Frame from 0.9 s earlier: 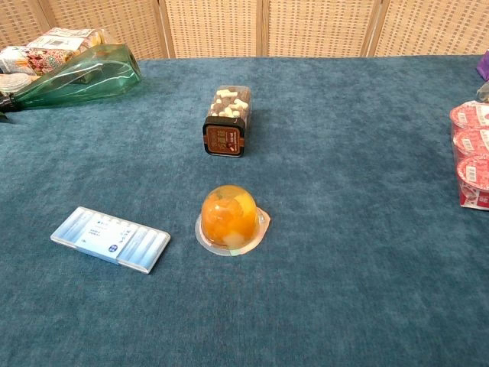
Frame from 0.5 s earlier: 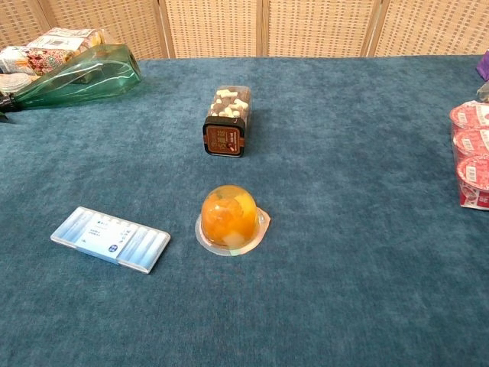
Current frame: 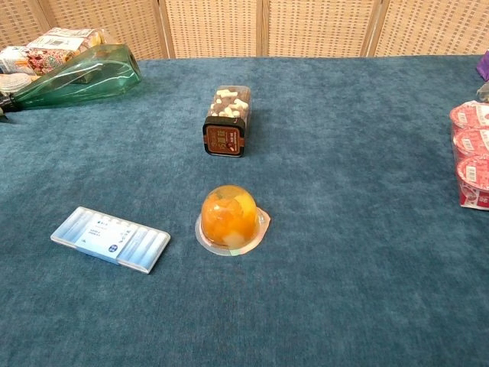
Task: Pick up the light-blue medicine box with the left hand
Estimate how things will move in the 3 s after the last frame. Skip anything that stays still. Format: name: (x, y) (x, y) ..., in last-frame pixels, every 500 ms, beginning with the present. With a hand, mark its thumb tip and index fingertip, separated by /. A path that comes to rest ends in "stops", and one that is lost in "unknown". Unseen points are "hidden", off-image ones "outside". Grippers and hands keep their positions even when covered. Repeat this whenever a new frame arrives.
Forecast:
light-blue medicine box: (111, 239) (111, 239) (111, 239) (109, 241) (107, 230) (73, 125) hidden
left robot hand: outside outside (58, 248)/(106, 195) (88, 259)/(126, 215) (93, 251)/(125, 210) (55, 152)/(85, 104) outside

